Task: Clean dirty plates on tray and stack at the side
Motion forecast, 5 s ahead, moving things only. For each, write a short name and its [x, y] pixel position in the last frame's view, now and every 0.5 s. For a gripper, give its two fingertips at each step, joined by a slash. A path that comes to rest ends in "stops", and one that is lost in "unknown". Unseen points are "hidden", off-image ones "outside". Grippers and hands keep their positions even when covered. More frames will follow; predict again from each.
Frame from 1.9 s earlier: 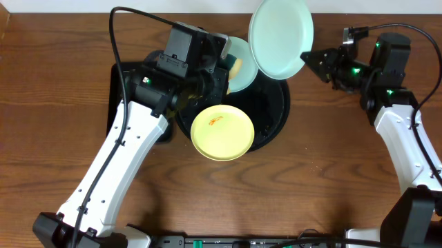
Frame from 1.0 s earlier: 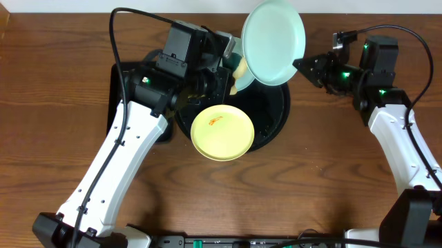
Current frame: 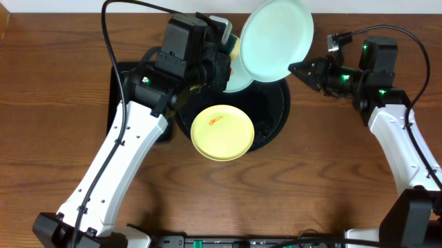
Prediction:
pale green plate: [277, 40] [298, 50] [318, 60] [352, 70] [354, 87] [360, 99] [358, 103] stops
yellow and green sponge: [231, 56] [212, 61] [194, 65] [182, 69] [182, 70] [182, 73] [182, 73] [181, 75] stops
robot's left gripper: [225, 60]/[227, 61] [211, 50]/[213, 50] [179, 65]/[181, 65] [176, 79]/[178, 78] [176, 80]/[178, 80] [176, 83]/[178, 83] [176, 83]/[178, 83] [175, 86]/[177, 86] stops
robot's right gripper: [289, 68]/[289, 68] [288, 76]/[288, 76] [318, 75]/[318, 75] [373, 94]/[373, 94] [377, 108]/[377, 108] [387, 114]/[387, 114] [380, 106]/[397, 117] [332, 92]/[342, 93] [318, 89]/[318, 89] [321, 100]/[321, 100] [324, 101]/[325, 100]

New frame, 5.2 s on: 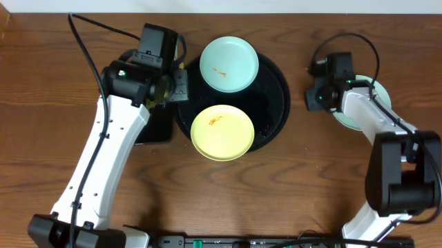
yellow plate: [222, 132] [222, 132] [222, 132] [222, 132] [216, 138] [219, 137] [233, 126] [248, 115] [257, 108] stops
yellow and green sponge: [178, 77] [167, 84] [166, 92] [166, 92] [166, 92] [163, 96] [157, 105] [151, 113] [147, 119] [147, 120] [144, 113]
robot's left gripper: [168, 86]/[171, 86] [160, 93]/[162, 92] [161, 99]/[163, 99] [161, 99]/[163, 99] [161, 99]/[163, 99] [161, 99]/[163, 99] [158, 96]/[160, 96] [150, 107]/[152, 107] [138, 113]/[154, 109] [136, 117]/[154, 113] [144, 118]/[145, 117]
robot's right gripper: [304, 96]/[313, 94] [260, 121]/[263, 122] [242, 136]/[254, 140] [244, 145]/[249, 148] [242, 150]/[242, 150] [251, 135]/[251, 135] [284, 98]/[284, 98] [287, 101]/[287, 101] [287, 101]/[287, 101] [287, 102]/[287, 102] [286, 105]/[286, 105]

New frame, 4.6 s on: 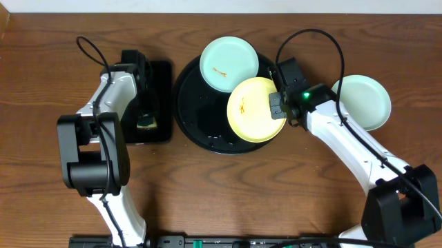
yellow plate: [257, 110] [259, 112] [260, 113] [260, 120] [262, 116] [263, 110] [263, 108] [264, 115] [264, 122] [263, 119] [262, 114]
yellow and green sponge: [146, 121] [143, 111] [141, 107] [141, 108] [142, 110] [150, 111] [153, 105] [184, 98] [225, 104] [244, 109] [248, 107]
robot's left gripper: [138, 119]/[154, 116] [142, 113]/[143, 112] [136, 104]/[137, 103] [137, 104]/[139, 104] [137, 106]/[139, 105] [150, 114]/[152, 114] [149, 106]/[151, 106] [174, 92]/[175, 91] [226, 109]/[228, 109] [244, 116]/[246, 117] [243, 115]/[245, 115]
robot's right gripper: [286, 102]/[286, 102] [286, 106]/[286, 106] [295, 107]/[301, 107] [289, 119]/[292, 119] [290, 116]/[290, 116] [293, 104]/[293, 104] [293, 103]/[293, 103] [295, 114]/[295, 114] [294, 119]/[294, 119] [293, 113]/[293, 113] [292, 108]/[292, 108]

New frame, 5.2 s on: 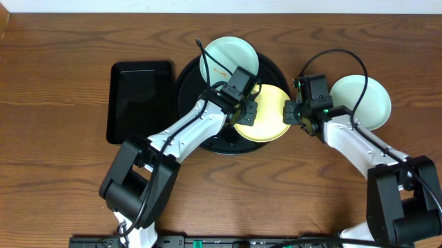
yellow plate: [262, 113] [262, 114] [262, 114] [262, 114] [261, 113] [260, 112] [258, 110] [250, 96] [255, 68] [254, 54] [252, 52]
yellow and green sponge: [248, 106] [248, 109] [248, 110] [249, 109] [249, 106] hidden hidden hidden [150, 107] stops
robot's left gripper: [244, 112]/[246, 112] [243, 117]/[244, 118] [243, 118]/[245, 118] [245, 114]/[247, 115] [245, 106]/[247, 107] [250, 89]/[252, 89] [217, 49]/[219, 50] [141, 101]/[143, 100] [141, 117]/[143, 117] [147, 117]/[149, 117] [148, 117]/[150, 116]
robot's right gripper: [291, 109]/[291, 109] [291, 110]/[291, 110] [291, 110]/[291, 110] [291, 109]/[291, 109] [292, 110]/[292, 110] [292, 110]/[292, 110] [292, 113]/[292, 113] [276, 81]/[276, 81] [274, 62]/[274, 62] stops

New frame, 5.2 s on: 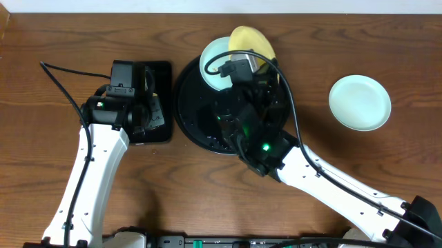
yellow plate: [253, 52] [288, 72] [346, 86] [366, 96] [363, 105] stops
light blue plate: [229, 64] [229, 64] [229, 64] [229, 64] [229, 64] [229, 64] [229, 64] [229, 64] [229, 64] [227, 66] [241, 82]
robot's right gripper: [274, 61]/[274, 61] [318, 60]/[318, 60] [392, 88]/[392, 88] [387, 88]/[402, 98] [292, 86]/[309, 86] [252, 49]/[265, 44] [246, 44]/[255, 40] [247, 43]/[252, 41] [248, 47]/[252, 45] [251, 50]/[251, 50] [270, 68]/[270, 68]

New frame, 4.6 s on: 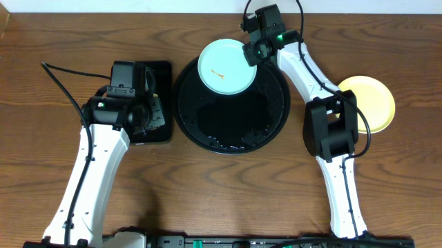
light blue plate: [227, 67] [245, 86] [252, 94] [252, 94] [252, 94] [252, 94] [248, 95] [246, 96] [247, 97] [248, 98] [247, 101]
yellow and green sponge: [152, 107] [152, 107] [153, 110] [154, 113] [154, 113] [155, 112] [155, 112] [158, 109] [163, 103] [173, 98] [205, 98]
robot's left gripper: [149, 117]/[151, 117] [149, 117]/[151, 117] [149, 117]/[151, 117] [150, 121]/[151, 120] [151, 122]/[153, 121] [151, 122]/[153, 121] [151, 122]/[153, 121] [151, 122]/[153, 121] [151, 116]/[153, 116] [171, 103]/[173, 103] [214, 104]/[216, 104]
robot's right gripper: [252, 53]/[252, 53] [272, 72]/[272, 72] [270, 87]/[276, 87] [267, 88]/[274, 86] [274, 86]/[282, 83] [277, 85]/[285, 83] [271, 90]/[276, 89] [271, 89]/[271, 89] [279, 80]/[279, 80] [276, 90]/[276, 90] [273, 90]/[273, 90]

